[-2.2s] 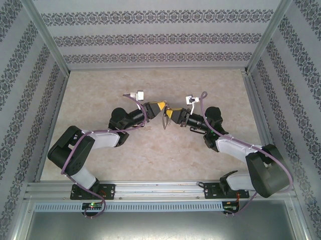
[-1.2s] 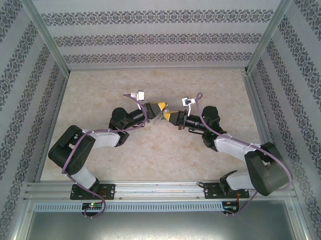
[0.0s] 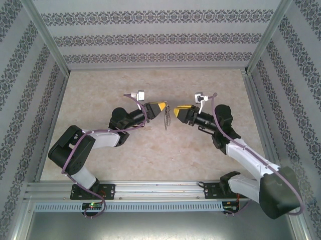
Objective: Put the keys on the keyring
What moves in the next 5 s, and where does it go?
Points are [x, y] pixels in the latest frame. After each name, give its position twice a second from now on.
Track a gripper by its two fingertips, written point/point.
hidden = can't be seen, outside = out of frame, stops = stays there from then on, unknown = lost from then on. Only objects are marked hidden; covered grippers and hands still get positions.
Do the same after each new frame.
keyring with metal ring holder: [167, 116] [166, 116] [164, 116] [167, 117] [168, 116] [166, 113] [164, 109] [165, 109] [164, 109] [165, 108] [166, 107]
black-headed key: [169, 109] [169, 110] [168, 113] [169, 111] [170, 110] [170, 106] [169, 102] stops
robot's left gripper: [164, 104]/[164, 104] [165, 104]/[165, 104] [165, 105]/[165, 105] [165, 104]/[165, 105] [159, 100]/[161, 102] [157, 90]/[159, 92] [163, 90]/[165, 91] [164, 93]/[166, 94] [164, 95]/[165, 96] stops
robot's right gripper: [174, 110]/[177, 108] [169, 104]/[170, 103] [167, 104]/[167, 104] [169, 104]/[169, 104] [172, 105]/[172, 105] [172, 100]/[172, 100] [169, 95]/[169, 95] stops

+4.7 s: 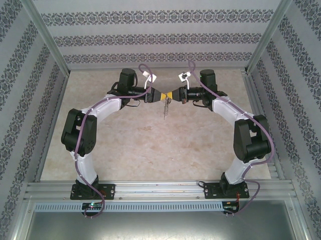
keyring with metal ring holder: [166, 107] [166, 107] [165, 106] [164, 105] [165, 101] [162, 101] [163, 101] [159, 99] [156, 99] [158, 99] [162, 101]
black-headed key: [169, 101] [169, 101] [169, 99] [168, 97] [168, 96] [167, 96] [166, 97] [164, 98] [161, 100] [162, 99] [166, 95]
robot's left gripper: [165, 96]/[165, 97] [165, 96]/[166, 96] [166, 96]/[166, 96] [164, 92]/[164, 92] [164, 88]/[164, 89] [164, 88]/[164, 88] [164, 88]/[164, 88] [164, 88]/[164, 88] [164, 89]/[164, 89] [164, 89]/[164, 89] [164, 86]/[164, 87]

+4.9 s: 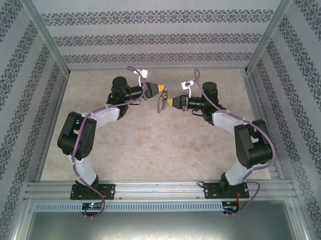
robot's left gripper: [164, 87]/[164, 87] [164, 86]/[164, 86] [164, 86]/[164, 86] [164, 86]/[164, 86] [163, 86]/[163, 86] [163, 85]/[163, 86] [146, 76]/[152, 80] [128, 73]/[142, 77] [125, 72]/[139, 76] [136, 71]/[145, 77] [145, 78]/[148, 81]
robot's right gripper: [168, 101]/[169, 101] [177, 89]/[179, 89] [171, 81]/[172, 82] [167, 83]/[167, 84] [165, 85]/[166, 85] [165, 86]/[165, 86] [168, 90]/[168, 90] [169, 93]/[169, 93] [168, 83]/[168, 83] [166, 85]/[166, 85] [162, 92]/[163, 92]

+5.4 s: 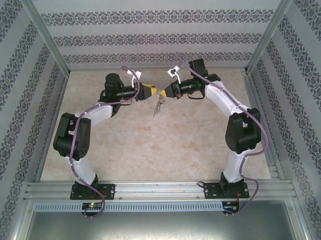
robot's left gripper: [154, 88]/[156, 90] [159, 91]/[159, 93] [160, 91]/[160, 92] [160, 92]/[160, 93] [161, 94]/[161, 94] [162, 94]/[162, 94] [162, 92]/[162, 92] stops
robot's right gripper: [162, 93]/[162, 93] [161, 94]/[162, 94] [162, 93]/[162, 93] [163, 93]/[163, 92] [163, 93]/[163, 93] [165, 93]/[166, 92] [172, 94]/[175, 93] [166, 97]/[168, 95] [164, 98]/[164, 98] [166, 100]/[166, 100] [161, 100]/[161, 99]

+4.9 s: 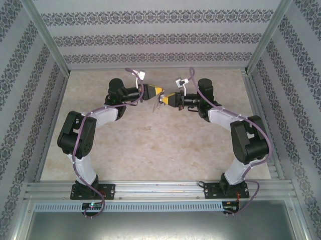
keyring with metal ring holder: [158, 101] [155, 100] [155, 101] [154, 102] [156, 106] [151, 106] [165, 104] [167, 104] [168, 103] [169, 102] [169, 100]
black-headed key: [161, 98] [160, 98] [160, 97] [160, 97] [164, 97] [161, 100] [170, 98] [172, 97] [172, 96] stops
robot's right gripper: [163, 100]/[163, 100] [162, 99]/[162, 99] [160, 98]/[160, 98] [161, 97]/[161, 97] [164, 98]/[164, 98] [162, 101]/[162, 100] [172, 101]/[173, 100] [181, 94]/[184, 93] [173, 90]/[176, 88] [170, 91]/[172, 90] [170, 90]/[170, 90]

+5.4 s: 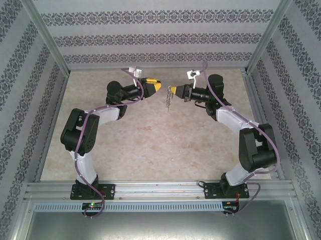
keyring with metal ring holder: [169, 99] [165, 97] [163, 103] [163, 102] [165, 101] stops
robot's left gripper: [160, 82]/[161, 85] [158, 79]/[159, 82] [159, 83]/[159, 85] [161, 86]/[161, 87] [163, 86]/[162, 87] [163, 88]/[162, 89] [163, 91]/[164, 92] [164, 86]/[164, 88] stops
robot's right gripper: [171, 89]/[171, 89] [169, 85]/[169, 85] [167, 91]/[167, 91] [165, 91]/[165, 91] [164, 91]/[164, 91] [165, 90]/[165, 89] [165, 89]/[165, 89] [165, 88]/[166, 88] [165, 88]/[165, 88] [170, 89]/[172, 87] [171, 90]/[174, 87]

